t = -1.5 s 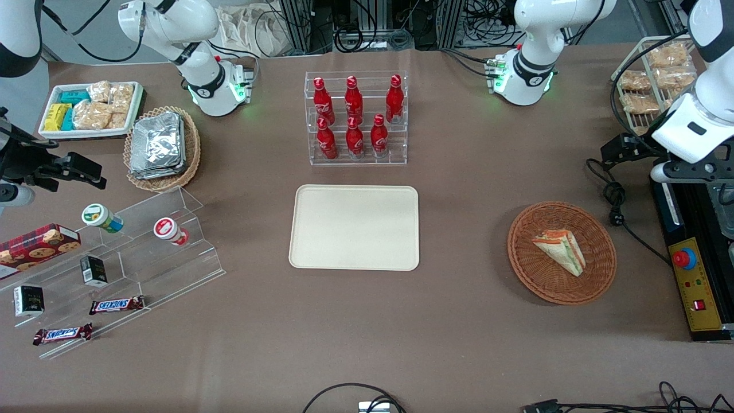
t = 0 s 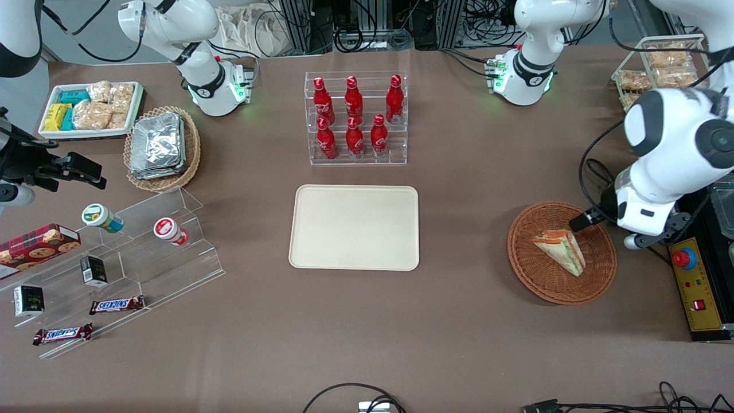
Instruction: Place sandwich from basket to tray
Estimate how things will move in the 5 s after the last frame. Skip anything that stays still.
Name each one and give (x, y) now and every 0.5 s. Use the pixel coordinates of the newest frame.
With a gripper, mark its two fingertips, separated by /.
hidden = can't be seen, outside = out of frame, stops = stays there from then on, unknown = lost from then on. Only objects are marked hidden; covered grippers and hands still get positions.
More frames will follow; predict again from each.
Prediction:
wrapped triangular sandwich: (561, 250) (561, 250) (561, 250) (561, 250) (562, 247) (566, 237) (510, 221) (446, 218) (417, 223) (404, 229) (402, 229)
gripper: (574, 228)/(604, 212) (560, 244)/(586, 226) (554, 247)/(578, 229) (550, 250)/(573, 232) (556, 247)/(564, 240) (567, 228)/(575, 225) (507, 201)/(514, 200) (439, 196)/(445, 196) (411, 205)/(418, 206) (402, 216)/(407, 217) (397, 216)/(410, 217)

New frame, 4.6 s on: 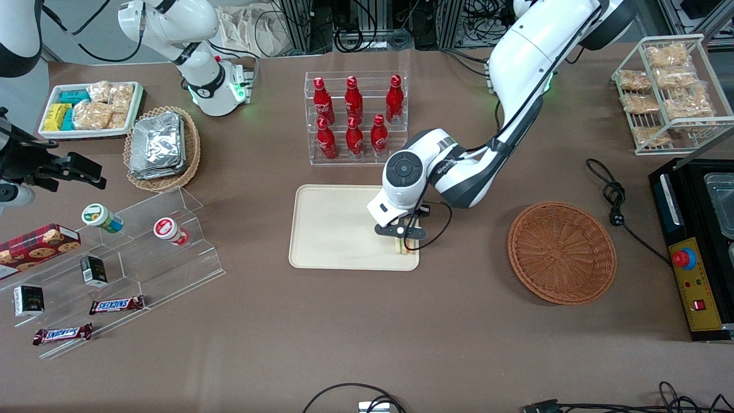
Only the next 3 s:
gripper: (402, 217)/(407, 217) (396, 215)/(411, 217) (389, 216)/(420, 218) (414, 221)/(449, 215) (492, 212)/(530, 206) (555, 188)/(597, 183) (576, 184)/(620, 180)

